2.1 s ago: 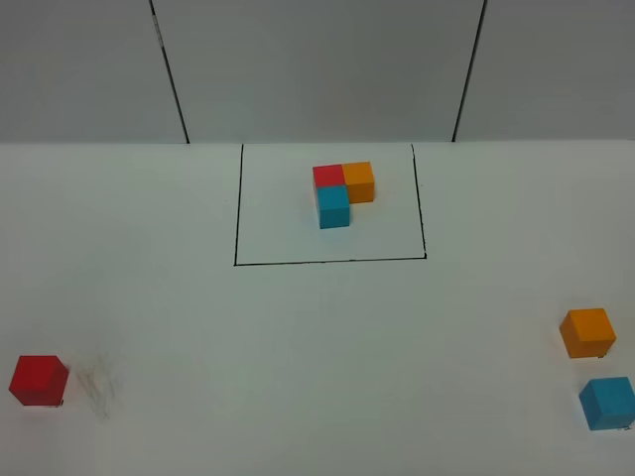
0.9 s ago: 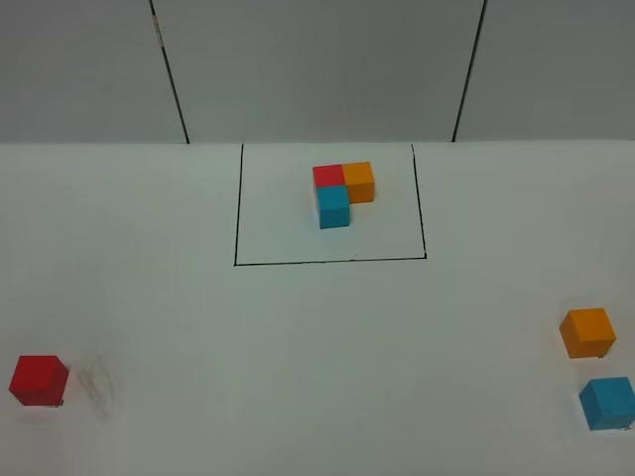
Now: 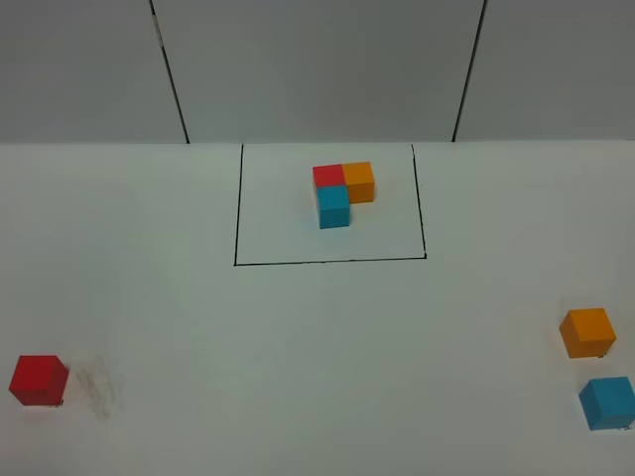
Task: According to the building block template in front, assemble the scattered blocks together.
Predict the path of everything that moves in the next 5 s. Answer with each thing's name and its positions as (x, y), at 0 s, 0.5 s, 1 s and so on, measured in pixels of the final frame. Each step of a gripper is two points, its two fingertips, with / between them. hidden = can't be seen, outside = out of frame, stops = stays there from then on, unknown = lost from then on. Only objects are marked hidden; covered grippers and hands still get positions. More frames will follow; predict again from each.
left gripper: outside outside outside outside outside (6, 356)/(0, 356) (16, 363)/(0, 363) (32, 375)/(0, 374) (50, 389)/(0, 387) (61, 388)/(1, 387) (61, 382)/(7, 382)

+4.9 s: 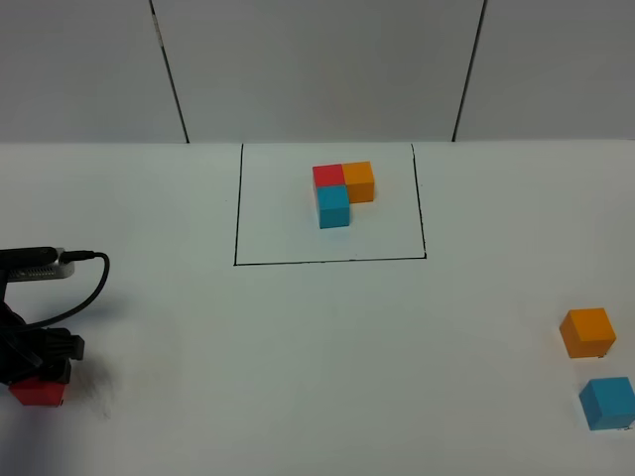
red cube: (39, 381) (37, 381) (32, 376) (39, 359) (78, 310) (174, 296) (249, 329) (287, 330) (301, 331) (303, 342) (309, 334)
left gripper: (62, 382)/(5, 382) (58, 381)/(15, 381) (53, 377)/(9, 377) (58, 363)/(17, 359) (92, 319)/(62, 303) (176, 312)/(167, 283) (250, 345)/(245, 314) (289, 347)/(287, 314) (303, 347)/(301, 315) (305, 358)/(303, 326) (311, 350)/(308, 319)

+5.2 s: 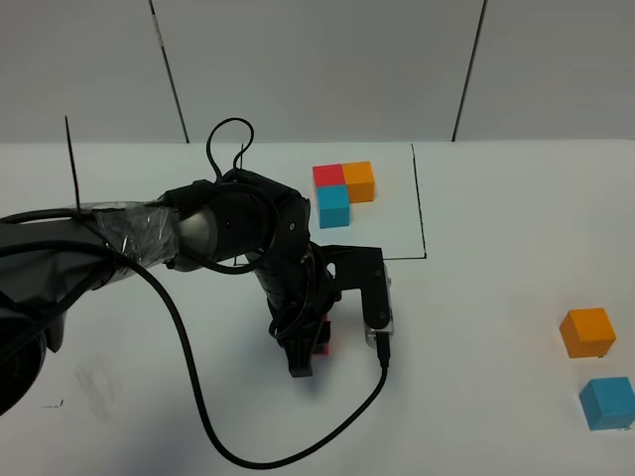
left gripper: (313, 347)/(310, 316) (313, 347)/(310, 316) (318, 353)/(313, 308) (314, 357)/(309, 302) (291, 354)/(285, 296) (245, 315)/(230, 268) outside outside outside outside outside

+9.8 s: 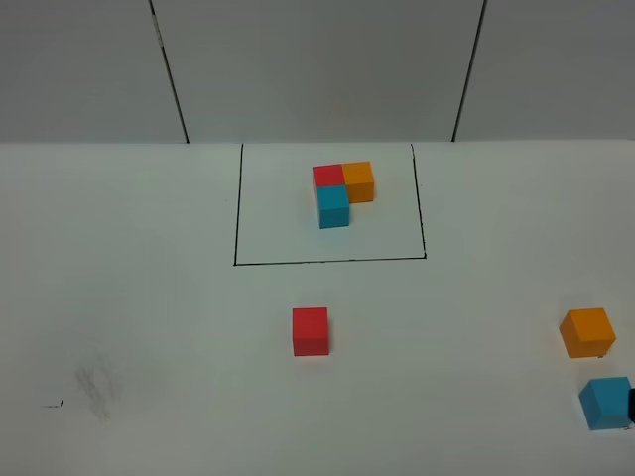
right gripper: (630, 407)/(633, 405) (604, 378)/(611, 375) (594, 381)/(602, 378) (589, 292)/(604, 291) (606, 259)/(633, 256) (596, 268)/(633, 265) (576, 283)/(633, 277) (563, 310)/(633, 306) (557, 324)/(630, 321) (551, 339)/(622, 335) (553, 343)/(618, 339)

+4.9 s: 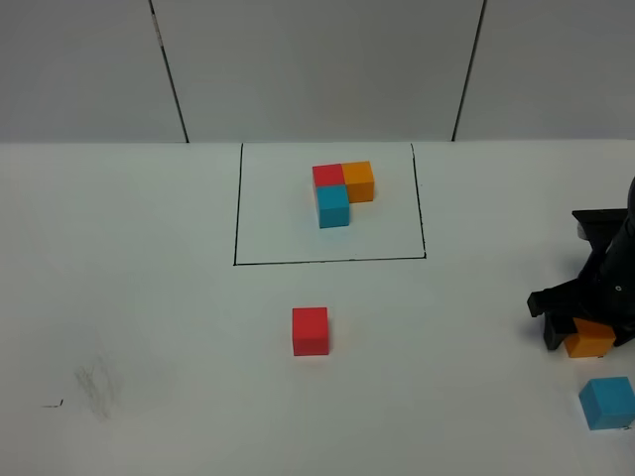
orange cube: (587, 333) (586, 332) (586, 331) (592, 340) (607, 272) (556, 259) (501, 275) (446, 268) (411, 298) (395, 306) (381, 308)
right gripper: (552, 343)/(619, 340) (558, 341)/(615, 336) (565, 339)/(611, 333) (572, 346)/(617, 338) (591, 283)/(627, 268) (551, 275)/(575, 250) (501, 297)/(510, 264) (448, 292)/(453, 257) (414, 320)/(415, 285) (398, 327)/(398, 293) (384, 329)/(385, 295)

